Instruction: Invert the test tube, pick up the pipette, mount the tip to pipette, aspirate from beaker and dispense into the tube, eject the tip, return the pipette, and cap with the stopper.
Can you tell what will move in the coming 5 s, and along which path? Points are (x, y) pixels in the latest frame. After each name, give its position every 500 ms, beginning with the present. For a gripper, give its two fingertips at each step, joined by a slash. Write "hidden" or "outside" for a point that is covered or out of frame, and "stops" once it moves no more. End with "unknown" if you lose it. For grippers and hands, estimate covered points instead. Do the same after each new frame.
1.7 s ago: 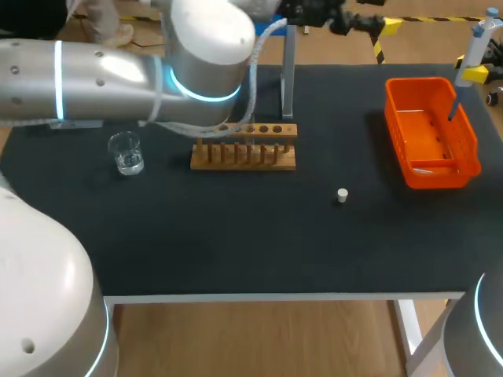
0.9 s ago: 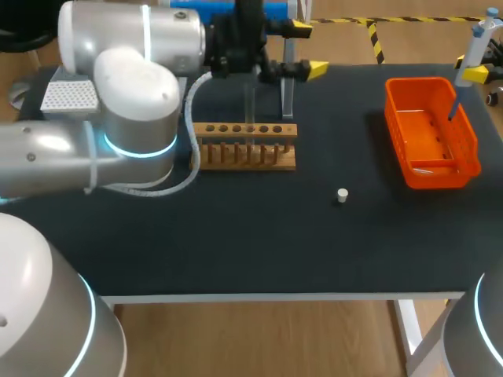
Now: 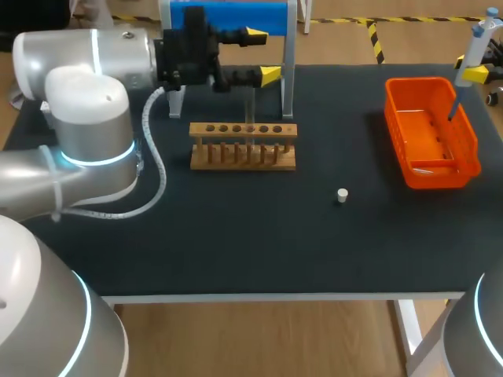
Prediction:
white and blue pipette: (474, 57) (474, 57) (474, 57) (474, 57) (474, 57) (472, 56) (456, 57) (419, 67) (383, 78) (356, 79) (328, 80)
robot's left gripper: (269, 38)/(281, 68) (248, 41)/(258, 70) (242, 42)/(252, 72) (242, 46)/(251, 76) stops
robot's right gripper: (460, 72)/(454, 65) (460, 72)/(454, 65) (460, 72)/(454, 65) (460, 72)/(454, 65) (460, 72)/(454, 65) (460, 72)/(454, 65) (443, 73)/(437, 66) (405, 88)/(399, 80) (362, 98)/(357, 89) (322, 98)/(319, 89) (301, 99)/(299, 90)

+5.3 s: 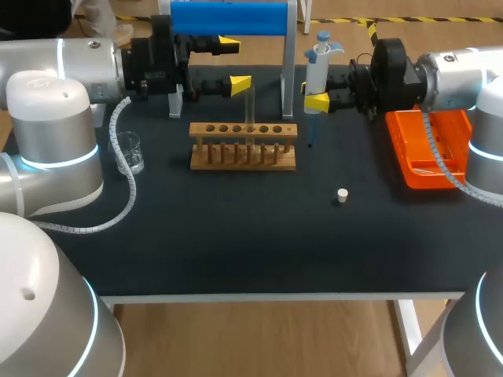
white and blue pipette: (317, 81) (317, 81) (295, 81) (264, 73) (248, 72) (242, 71) stops
robot's left gripper: (241, 47)/(250, 77) (241, 47)/(250, 77) (241, 47)/(250, 77) (241, 47)/(250, 77) (241, 47)/(250, 77) (241, 47)/(250, 77) (241, 47)/(250, 77) (243, 55)/(248, 68) stops
robot's right gripper: (302, 99)/(299, 90) (301, 100)/(298, 91) (280, 99)/(277, 90) (246, 90)/(245, 81) (233, 89)/(232, 80) (227, 89)/(227, 81) (226, 87)/(226, 79) (223, 86)/(224, 78) (223, 88)/(224, 76) (256, 88)/(258, 58) (296, 66)/(306, 40)

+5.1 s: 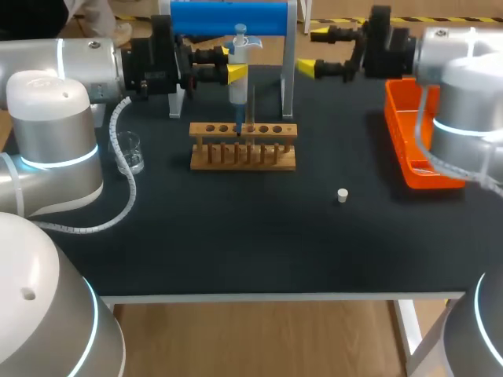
white and blue pipette: (240, 71) (240, 71) (240, 71) (240, 71) (240, 71) (194, 55) (167, 42) (168, 32) (169, 23) (173, 21) (181, 30)
robot's left gripper: (244, 57)/(247, 66) (244, 57)/(247, 66) (244, 57)/(247, 66) (244, 57)/(247, 66) (244, 57)/(247, 66) (202, 54)/(206, 61) (157, 26)/(161, 31) (155, 5)/(160, 9) outside/(172, 3) (174, 0)/(183, 3) (180, 9)/(190, 10)
robot's right gripper: (295, 62)/(306, 37) (289, 46)/(301, 23) (282, 42)/(293, 19) stops

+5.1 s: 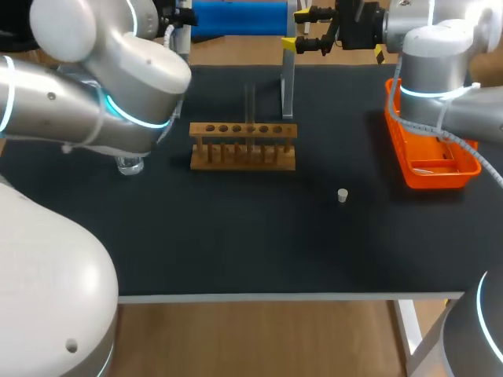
white and blue pipette: (183, 31) hidden hidden hidden (191, 27) (192, 28) (193, 30) hidden hidden (193, 33) (193, 33)
robot's left gripper: (181, 10)/(191, 12) (182, 8)/(192, 10) (181, 4)/(191, 6) (183, 8)/(192, 10) (185, 11)/(194, 13) (186, 13)/(196, 15) (188, 17)/(197, 19) (181, 16)/(213, 20) (186, 12)/(221, 18) (191, 20)/(219, 38) (202, 34)/(216, 59)

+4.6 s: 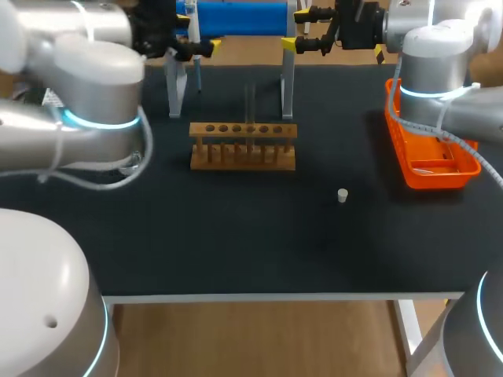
robot's left gripper: (191, 22)/(218, 42) (203, 34)/(214, 60) (210, 38)/(214, 64) (237, 52)/(238, 79) (251, 70)/(254, 96) (253, 81)/(257, 106) (255, 86)/(259, 111) (258, 88)/(261, 112) (256, 90)/(259, 114) (257, 90)/(260, 115) (260, 90)/(263, 115)

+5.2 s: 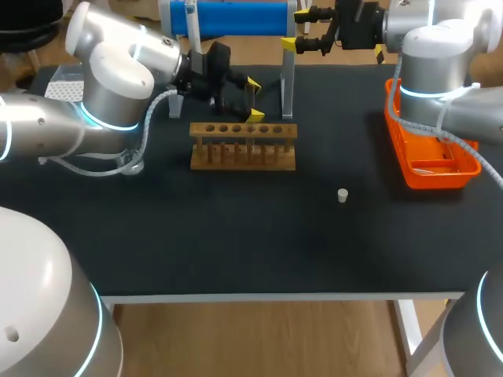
robot's right gripper: (280, 41)/(290, 19) (292, 45)/(303, 20) (359, 66)/(369, 40) (408, 129)/(413, 99) (406, 171)/(409, 141) (377, 188)/(381, 159) (366, 203)/(370, 174) (353, 208)/(359, 179) (344, 204)/(349, 183) (338, 204)/(344, 185) (335, 201)/(341, 183)

